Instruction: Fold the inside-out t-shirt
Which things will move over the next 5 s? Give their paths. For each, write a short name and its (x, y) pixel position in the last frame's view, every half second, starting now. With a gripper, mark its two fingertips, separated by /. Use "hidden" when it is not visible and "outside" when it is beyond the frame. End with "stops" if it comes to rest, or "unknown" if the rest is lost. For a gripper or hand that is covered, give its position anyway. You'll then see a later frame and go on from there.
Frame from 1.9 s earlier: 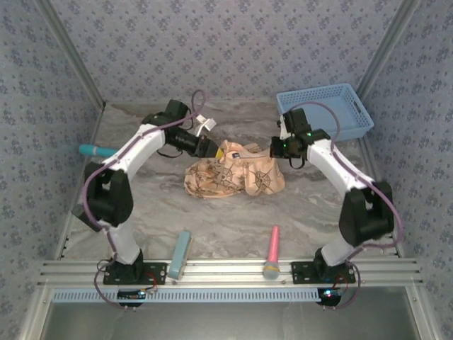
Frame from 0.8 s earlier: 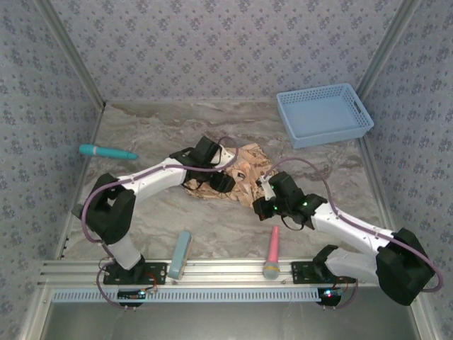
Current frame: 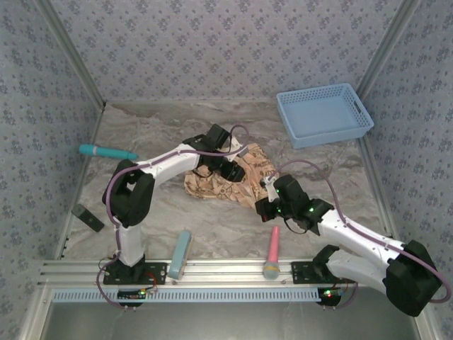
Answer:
peach printed t-shirt: (232, 177) (232, 177) (235, 147) (229, 127) (199, 159) (221, 164) (223, 164) (216, 163) (196, 162) (175, 161) (185, 151)
robot's left gripper: (237, 174)/(243, 178) (237, 182)/(237, 183) (217, 90)/(218, 91) (180, 63)/(181, 64) (218, 65)/(218, 66) (227, 70)/(228, 70) (229, 75)/(230, 75) (209, 65)/(209, 66) (175, 29)/(175, 30) (124, 59)/(125, 59) (206, 54)/(207, 55)
robot's right gripper: (256, 206)/(256, 205) (260, 201)/(261, 201) (279, 106)/(280, 106) (311, 75)/(311, 74) (258, 92)/(268, 88) (235, 162)/(249, 141) (223, 166)/(240, 146) (251, 122)/(251, 121) (268, 51)/(269, 50) (297, 75)/(297, 74) (228, 106)/(236, 96)

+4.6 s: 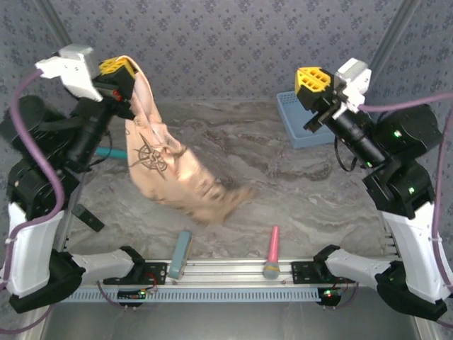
peach printed t-shirt: (171, 161) (189, 149) (206, 137) (224, 125) (226, 138) (228, 151) (227, 159) (223, 167) (218, 171) stops
robot's left gripper: (131, 59)/(132, 59) (212, 55)/(213, 55) (215, 48)/(216, 48) (225, 64)/(226, 64) (235, 77)/(236, 78) (232, 103)/(233, 103) (227, 113)/(228, 114) (216, 138)/(218, 140) (208, 152)/(219, 163) (212, 151)/(212, 151) (208, 132)/(208, 133)
robot's right gripper: (295, 71)/(295, 71) (223, 120)/(234, 106) (229, 142)/(241, 126) (233, 149)/(239, 125) (237, 138)/(242, 116) (239, 122)/(249, 105) (231, 131)/(233, 128) (228, 134)/(228, 134) (219, 141)/(219, 140) (215, 145)/(215, 145) (228, 209)/(227, 188)

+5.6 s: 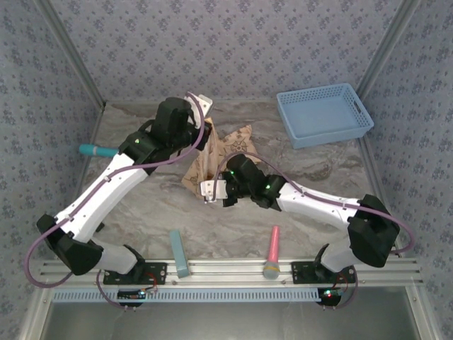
peach printed t-shirt: (218, 163) (225, 155) (234, 156) (234, 128) (235, 105) (238, 149) (232, 116) (233, 122) (231, 136) (228, 151) (228, 164)
robot's left gripper: (207, 123)/(207, 124) (207, 85)/(207, 85) (236, 40)/(237, 40) (198, 19)/(199, 19) (207, 43)/(207, 43) (205, 40)/(205, 41) (195, 21)/(196, 21) (185, 85)/(185, 85) (176, 189)/(192, 192) (185, 171)/(200, 171) (193, 176)/(207, 176)
robot's right gripper: (208, 191)/(208, 189) (233, 167)/(233, 167) (258, 118)/(258, 118) (265, 54)/(266, 54) (274, 70)/(274, 69) (271, 57)/(272, 56) (267, 28)/(267, 27) (253, 102)/(253, 101) (253, 217)/(252, 199) (225, 185)/(231, 177) (225, 210)/(227, 207)

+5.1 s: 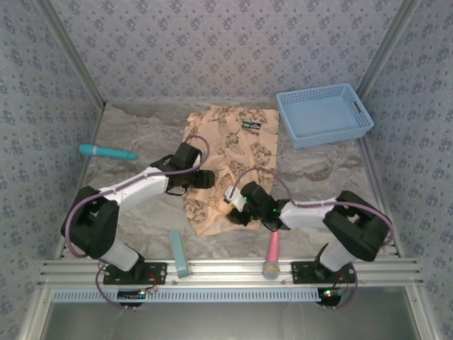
peach printed t-shirt: (229, 166) (229, 167) (229, 172) (229, 174) (229, 177) (229, 179) (229, 180) (229, 182) (229, 186) stops
robot's left gripper: (197, 180)/(211, 180) (209, 182)/(220, 184) (216, 193)/(216, 193) (220, 195)/(220, 195) (214, 196)/(214, 196) (204, 193)/(212, 194) (221, 192)/(228, 198) (226, 198)/(226, 198) (225, 202)/(225, 203) (227, 204)/(227, 204) (218, 193)/(220, 193)
robot's right gripper: (228, 212)/(232, 206) (226, 188)/(234, 182) (241, 188)/(242, 188) (223, 198)/(231, 191) (230, 194)/(230, 193) (241, 208)/(241, 208) (238, 199)/(238, 198) (245, 194)/(247, 190) (241, 194)/(245, 182) (233, 209)/(233, 201) (236, 202)/(236, 202)

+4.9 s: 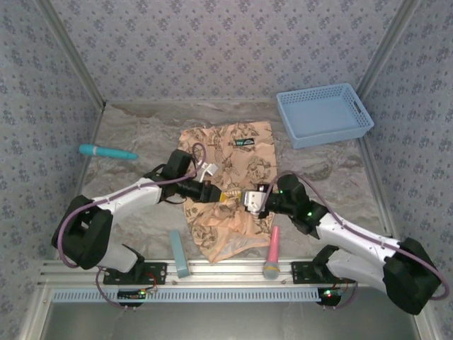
robot's left gripper: (224, 199)/(225, 199) (216, 198)/(220, 196) (218, 216)/(224, 215) (222, 224)/(222, 224) (211, 218)/(216, 218) (216, 225)/(217, 225) (213, 219)/(213, 219) (210, 220)/(219, 222) (221, 222)/(221, 222) (216, 202)/(219, 204) (211, 215)/(220, 217)
robot's right gripper: (239, 197)/(239, 197) (228, 238)/(225, 229) (234, 226)/(231, 213) (234, 222)/(234, 221) (238, 224)/(236, 211) (227, 226)/(226, 225) (241, 217)/(241, 217) (234, 223)/(233, 212) (236, 222)/(236, 222) (233, 223)/(233, 222) (235, 232)/(234, 224)

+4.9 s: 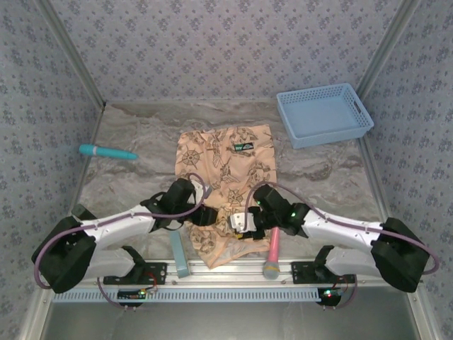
peach printed t-shirt: (227, 191) (227, 191) (227, 194) (226, 197) (226, 198) (226, 198) (226, 199) stops
robot's left gripper: (209, 213)/(217, 216) (220, 225)/(223, 225) (224, 223)/(224, 223) (221, 224)/(221, 224) (222, 219)/(223, 221) (219, 214)/(224, 220) (227, 204)/(234, 214) (241, 217)/(241, 217) (236, 218)/(236, 219) (234, 219)/(234, 220) (231, 223)/(232, 226)
robot's right gripper: (234, 233)/(233, 225) (232, 231)/(231, 221) (241, 199)/(241, 199) (234, 225)/(232, 212) (238, 203)/(238, 203) (240, 202)/(240, 202) (240, 196)/(240, 195) (240, 197)/(244, 187) (242, 211)/(245, 198) (239, 221)/(240, 206) (238, 215)/(239, 197)

